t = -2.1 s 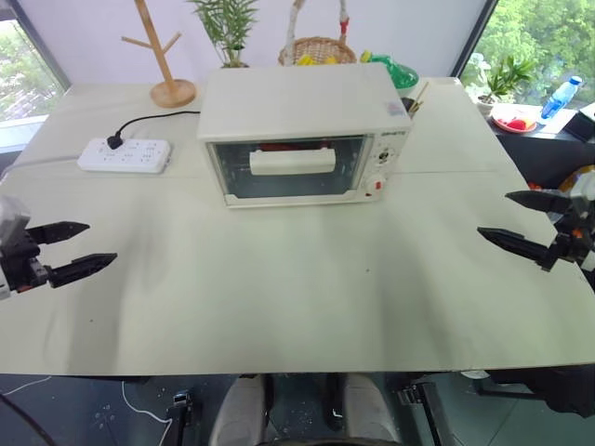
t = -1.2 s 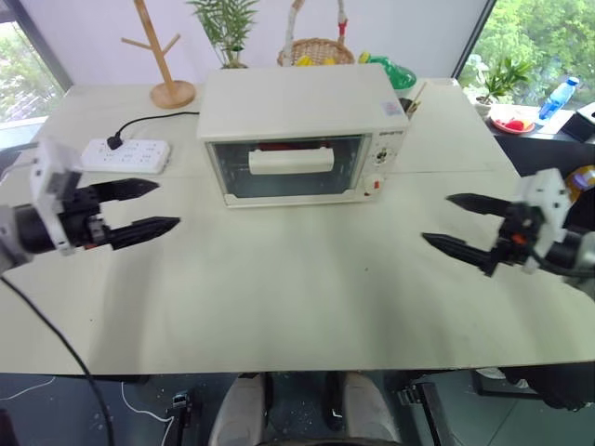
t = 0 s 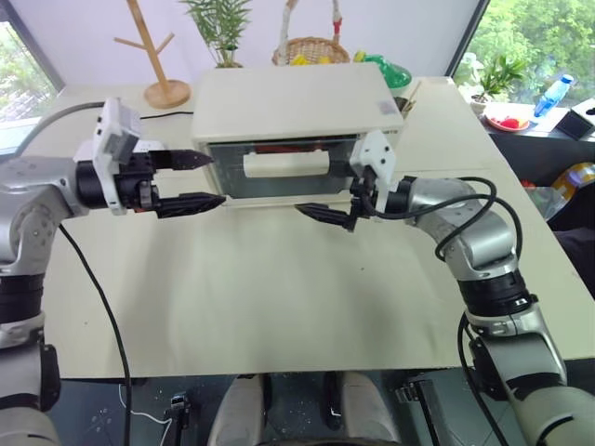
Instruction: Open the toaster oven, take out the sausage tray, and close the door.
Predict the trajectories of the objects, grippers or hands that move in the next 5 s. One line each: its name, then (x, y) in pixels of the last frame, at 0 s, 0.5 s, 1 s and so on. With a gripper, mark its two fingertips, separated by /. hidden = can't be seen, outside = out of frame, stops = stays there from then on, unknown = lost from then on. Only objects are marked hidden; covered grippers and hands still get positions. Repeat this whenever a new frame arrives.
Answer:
glass oven door with white handle: (285, 172) (283, 186) (283, 196) (285, 203) (285, 228) (286, 233) stops
left gripper: (214, 160)/(226, 198) (229, 162)/(236, 184) (243, 170)/(244, 174) (248, 190)/(247, 196) (255, 229)/(256, 234) (253, 227)/(259, 239) (227, 195)/(240, 219) (201, 164)/(222, 198) stops
right gripper: (309, 164)/(294, 205) (304, 186)/(291, 225) (310, 207)/(295, 243) (346, 216)/(324, 253) (382, 201)/(357, 244) (350, 156)/(325, 197) (331, 155)/(315, 185) (311, 154)/(304, 173) (291, 158)/(294, 171) (277, 150)/(280, 167) (266, 141)/(268, 164)

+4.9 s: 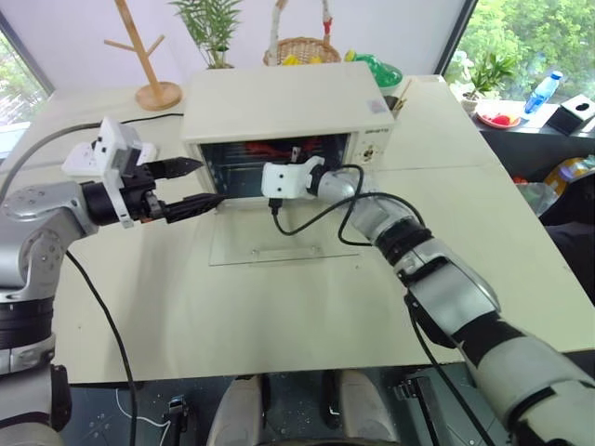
glass oven door with white handle: (286, 233) (283, 232) (278, 231) (273, 230) (274, 230) (279, 230) (284, 230) stops
ribbed metal baking tray: (277, 142) (274, 143) (269, 145) (265, 146) (267, 157) (273, 167) (283, 182) (287, 197) (292, 212) (293, 222) (292, 225)
long red sausage: (271, 149) (269, 150) (267, 152) (265, 153) (268, 168) (276, 179) (286, 195) (292, 210) (299, 225) (302, 235) (301, 238)
short red sausage: (310, 143) (308, 144) (307, 144) (305, 145) (312, 156) (319, 167) (329, 183) (335, 194) (341, 205) (343, 212) (341, 214)
left gripper: (204, 164)/(226, 197) (205, 160)/(225, 193) (207, 156)/(225, 189) (209, 152)/(224, 184) (216, 155)/(231, 185) (220, 155)/(234, 185) (221, 159)/(233, 188) (225, 185)/(229, 206) (229, 210)/(226, 224) (240, 225)/(226, 238) (248, 225)/(237, 236)
right gripper: (267, 144)/(269, 164) (263, 146)/(265, 165) (259, 153)/(261, 166) (255, 159)/(258, 167) (257, 176)/(260, 183) (264, 188)/(267, 196) (275, 205)/(279, 214) (284, 220)/(289, 230) (292, 235)/(299, 246) (296, 243)/(304, 256) (297, 238)/(304, 260)

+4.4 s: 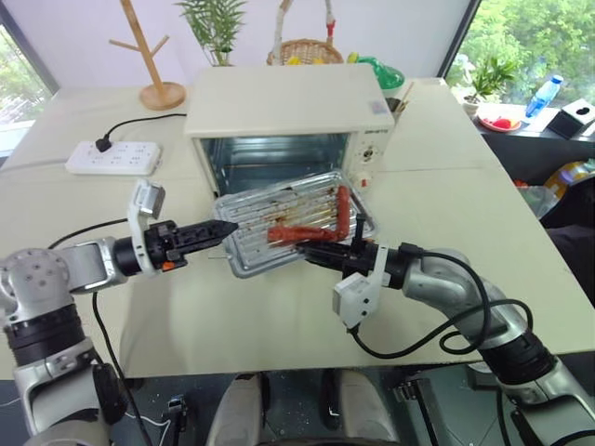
glass oven door with white handle: (284, 230) (285, 230) (286, 230) (287, 230) (287, 230) (287, 230) (287, 209) (286, 173) (286, 166) stops
ribbed metal baking tray: (294, 221) (292, 225) (290, 228) (277, 233) (222, 250) (167, 267) (137, 269) (139, 269) (215, 260) (272, 260) (286, 267)
long red sausage: (302, 234) (301, 237) (301, 241) (292, 246) (245, 261) (198, 276) (177, 279) (181, 279) (238, 278) (279, 286) (289, 295)
short red sausage: (343, 212) (342, 214) (340, 215) (327, 216) (274, 221) (222, 227) (192, 225) (194, 227) (268, 238) (321, 260) (333, 279)
left gripper: (239, 225)/(224, 239) (246, 225)/(235, 237) (254, 225)/(246, 234) (247, 230)/(242, 239) (192, 255)/(190, 265) (137, 279)/(138, 292) (110, 286)/(112, 299) (114, 284)/(115, 295) (184, 259)/(182, 268) (241, 246)/(237, 252) (260, 249)/(255, 255)
right gripper: (296, 244)/(304, 256) (297, 239)/(304, 259) (298, 234)/(304, 263) (308, 229)/(309, 262) (341, 225)/(337, 254) (374, 221)/(364, 246) (366, 204)/(362, 214) (355, 166)/(355, 171) (377, 210)/(369, 249) (405, 242)/(385, 288) (416, 249)/(390, 291)

